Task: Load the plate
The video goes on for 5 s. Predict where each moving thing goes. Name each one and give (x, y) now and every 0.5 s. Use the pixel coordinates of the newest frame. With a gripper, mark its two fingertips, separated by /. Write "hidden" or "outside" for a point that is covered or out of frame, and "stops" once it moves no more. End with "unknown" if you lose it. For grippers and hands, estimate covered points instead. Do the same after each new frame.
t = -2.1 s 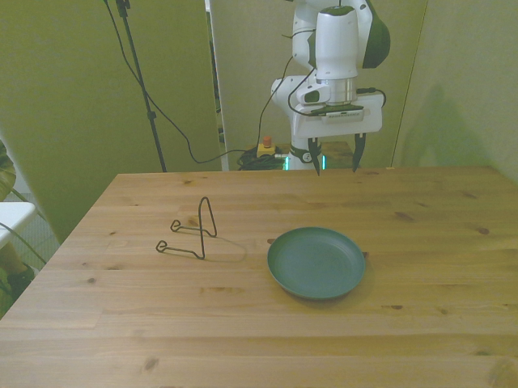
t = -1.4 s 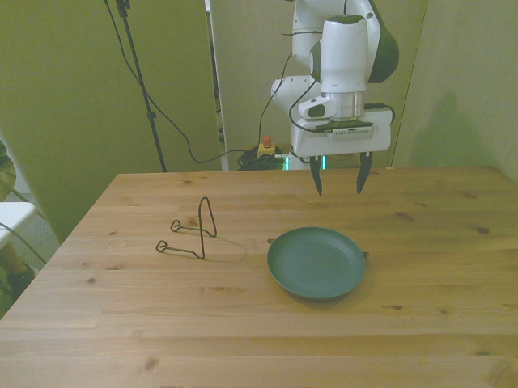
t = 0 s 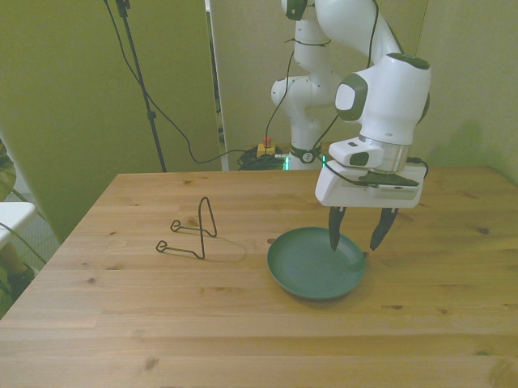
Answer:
green plate: (316, 263) (316, 263) (316, 263) (316, 263) (316, 263) (316, 263) (311, 263) (303, 264) (296, 265) (296, 261) (307, 249)
robot gripper: (334, 251)/(372, 250) (339, 255)/(375, 256) (341, 258)/(375, 260) (337, 257)/(371, 260) (329, 257)/(364, 261) (322, 257)/(358, 261) (323, 258)/(351, 260) (329, 259)/(344, 260) (334, 260)/(338, 260) (337, 256)/(340, 256) (351, 241)/(355, 240)

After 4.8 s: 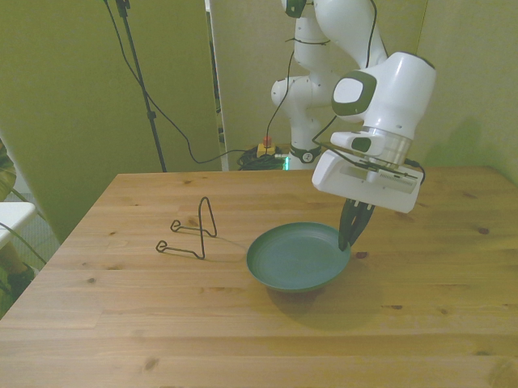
green plate: (299, 257) (319, 237) (340, 217) (322, 198) (295, 179) (267, 160) (230, 155) (192, 151) (164, 152) (167, 163) (167, 165)
robot gripper: (342, 250)/(346, 250) (365, 227)/(370, 226) (389, 204)/(395, 203) (371, 181)/(376, 180) (342, 158)/(347, 159) (312, 134)/(317, 137) (273, 131)/(277, 133) (233, 127)/(238, 129) (202, 127)/(207, 128) (202, 134)/(206, 136) (196, 134)/(200, 136)

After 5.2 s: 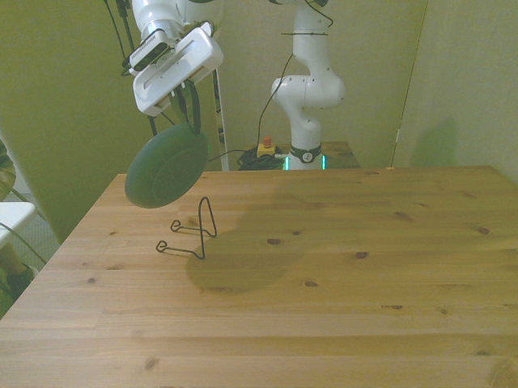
green plate: (167, 166) (171, 175) (172, 182) (170, 187) (168, 190) (170, 194) (171, 198) (172, 201) (174, 206) (178, 208) (181, 211)
robot gripper: (193, 133)/(197, 134) (194, 140)/(198, 142) (190, 144)/(194, 146) (187, 149)/(191, 151) (183, 152)/(187, 156) (185, 157)/(189, 161) (186, 162)/(190, 165) (187, 165)/(191, 168) (190, 168)/(194, 172) (194, 170)/(198, 173) (195, 174)/(201, 174)

